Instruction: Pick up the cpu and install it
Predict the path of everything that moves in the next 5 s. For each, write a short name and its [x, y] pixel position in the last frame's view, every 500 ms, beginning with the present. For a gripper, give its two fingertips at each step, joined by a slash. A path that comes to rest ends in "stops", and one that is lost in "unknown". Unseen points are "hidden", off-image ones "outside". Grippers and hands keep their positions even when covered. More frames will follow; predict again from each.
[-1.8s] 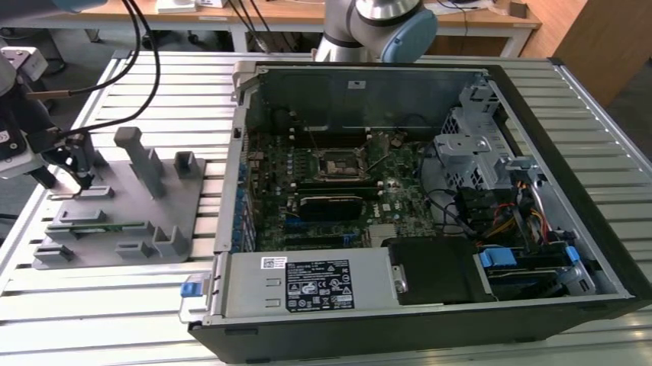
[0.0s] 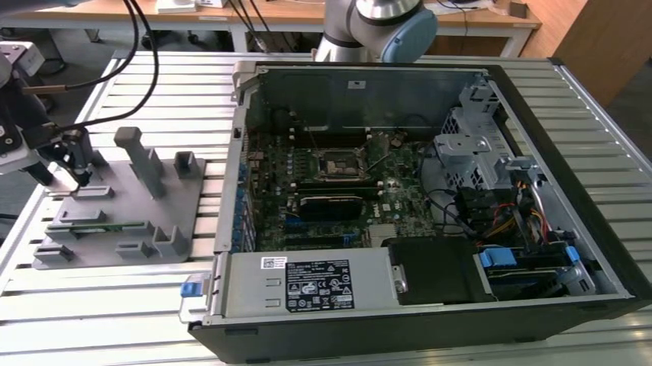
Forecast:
square silver CPU: [62, 184] [62, 183] [61, 182] [60, 181] [59, 180] [58, 179] [57, 178] [56, 177] [54, 175] [52, 173] [50, 171]
gripper: [92, 197]/[61, 198] [91, 197]/[61, 198] [91, 196]/[60, 197] [90, 196]/[60, 197] [89, 195]/[59, 196] [89, 194]/[58, 195] [88, 193]/[57, 194] [87, 192]/[56, 193] [86, 190]/[54, 191] [84, 188]/[52, 189] [82, 186]/[50, 187]

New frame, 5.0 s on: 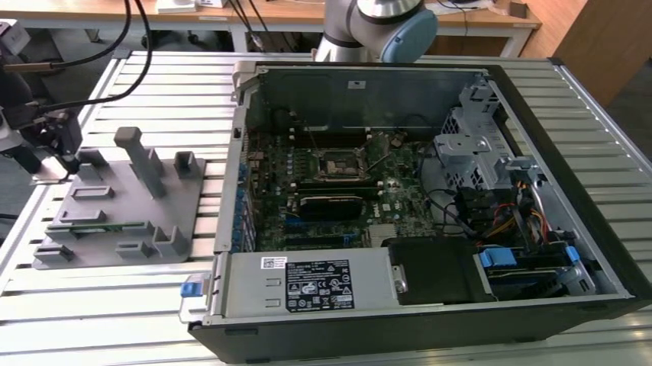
square silver CPU: [50, 171] [48, 169] [46, 167] [44, 165] [42, 163] [39, 160] [36, 157] [34, 155] [31, 152] [29, 149] [26, 147]
gripper: [82, 186]/[50, 187] [80, 184]/[48, 185] [79, 182]/[46, 183] [77, 180]/[44, 181] [75, 178]/[42, 179] [73, 176]/[40, 177] [71, 173]/[38, 174] [69, 171]/[35, 172] [67, 169]/[33, 170] [65, 166]/[31, 167] [63, 164]/[28, 165]

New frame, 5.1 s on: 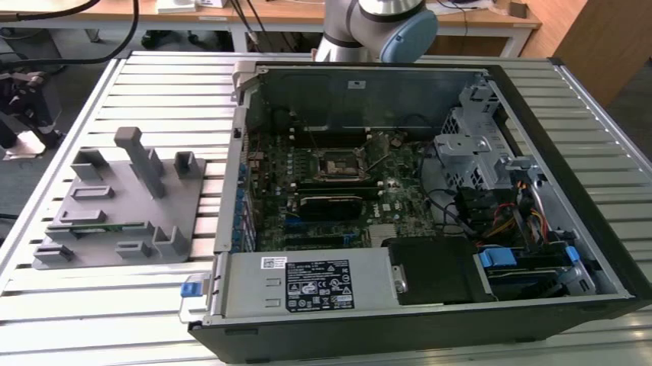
square silver CPU: [25, 146] [23, 143] [20, 141] [18, 137] [15, 133] [11, 130] [8, 126] [5, 122] [2, 119] stops
gripper: [62, 163]/[28, 164] [61, 161]/[26, 162] [58, 158]/[23, 159] [56, 155]/[20, 156] [53, 152]/[17, 153] [51, 150]/[14, 150] [48, 146]/[11, 147] [45, 143]/[8, 144] [43, 140]/[5, 141] [40, 137]/[2, 138] [38, 135]/[0, 136]

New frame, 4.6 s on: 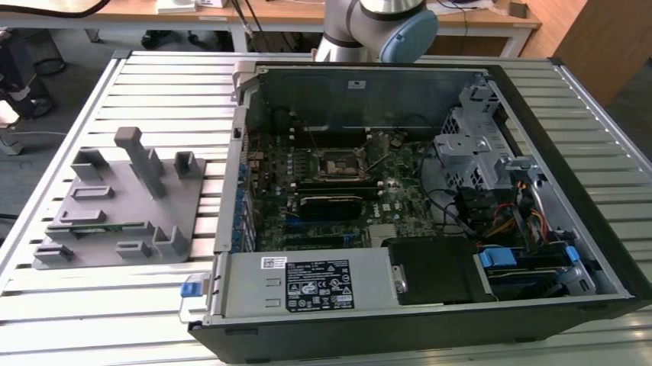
square silver CPU: [0, 115] [2, 114] [4, 113] [9, 113] [23, 113] [36, 113] [52, 113] [68, 113] [85, 113] [101, 113] [116, 113]
gripper: [40, 137]/[1, 137] [39, 135]/[0, 136] [42, 135]/[4, 136] [51, 135]/[13, 135] [61, 134]/[23, 135] [75, 134]/[37, 135] [91, 133]/[53, 134] [104, 133]/[67, 134] [119, 133]/[82, 133] [134, 132]/[97, 133] [148, 132]/[112, 133]

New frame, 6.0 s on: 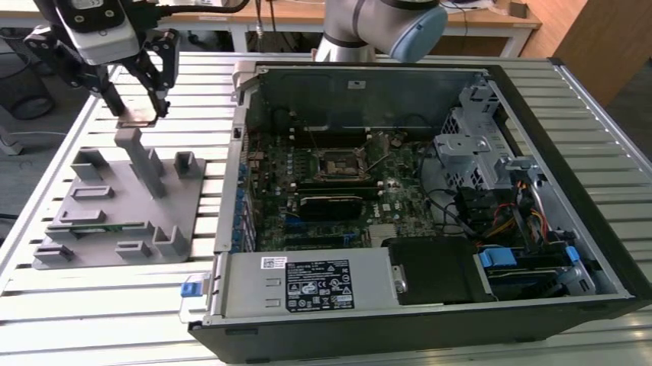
square silver CPU: [137, 113] [146, 113] [156, 113] [164, 113] [172, 113] [180, 113] [188, 113] [196, 113] [204, 113] [212, 113] [221, 113]
gripper: [166, 131]/[130, 132] [175, 131]/[139, 132] [183, 131]/[148, 131] [191, 130]/[155, 131] [198, 130]/[163, 131] [205, 130]/[170, 131] [213, 130]/[178, 130] [220, 129]/[185, 130] [227, 129]/[192, 130] [234, 129]/[199, 130] [242, 129]/[207, 129]

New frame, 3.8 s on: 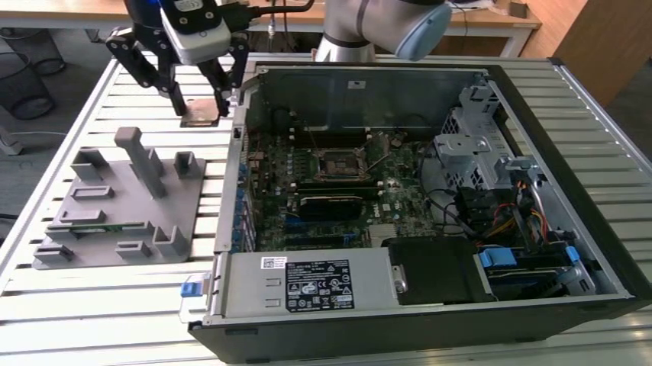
square silver CPU: [201, 113] [209, 113] [217, 113] [226, 113] [234, 113] [244, 113] [254, 113] [263, 113] [271, 112] [280, 112] [289, 112]
gripper: [225, 129]/[189, 130] [231, 129]/[196, 130] [239, 129]/[204, 129] [247, 129]/[212, 129] [256, 128]/[221, 129] [265, 128]/[230, 129] [273, 128]/[239, 128] [283, 127]/[249, 128] [292, 126]/[259, 127] [301, 126]/[267, 126] [309, 126]/[276, 126]

